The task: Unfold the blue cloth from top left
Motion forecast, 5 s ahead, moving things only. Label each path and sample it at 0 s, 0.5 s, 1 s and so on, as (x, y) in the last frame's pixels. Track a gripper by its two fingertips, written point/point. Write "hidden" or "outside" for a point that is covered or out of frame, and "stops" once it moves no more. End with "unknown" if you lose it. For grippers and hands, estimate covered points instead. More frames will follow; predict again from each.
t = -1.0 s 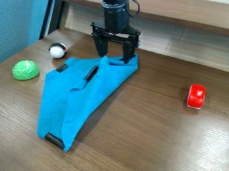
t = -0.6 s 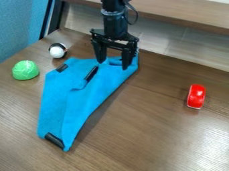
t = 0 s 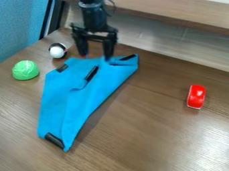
blue cloth: (77, 92) (77, 92) (77, 92) (77, 92) (77, 91) (77, 91) (77, 90) (78, 91) (79, 93) (82, 95) (86, 96)
black robot gripper: (84, 56)/(107, 61) (68, 56)/(90, 60) (65, 61)/(87, 65) (68, 69)/(89, 72) (72, 76)/(93, 79) (76, 78)/(91, 80) (81, 79)/(89, 81) (82, 77)/(87, 78) (80, 71)/(85, 73) (90, 68)/(95, 69) (115, 69)/(120, 71)

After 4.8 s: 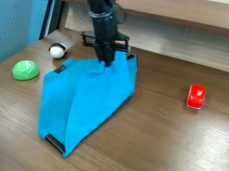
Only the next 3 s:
blue cloth: (85, 96) (89, 97) (92, 100) (95, 105) (98, 106) (101, 107) (101, 107)
green pear: hidden hidden (121, 91) (122, 91) (125, 92) (127, 92) (127, 92)
black robot gripper: (103, 65)/(108, 67) (132, 74)/(138, 76) (150, 92)/(155, 94) (151, 116)/(156, 118) (161, 118)/(166, 120) (168, 119)/(175, 122) (165, 116)/(177, 123)

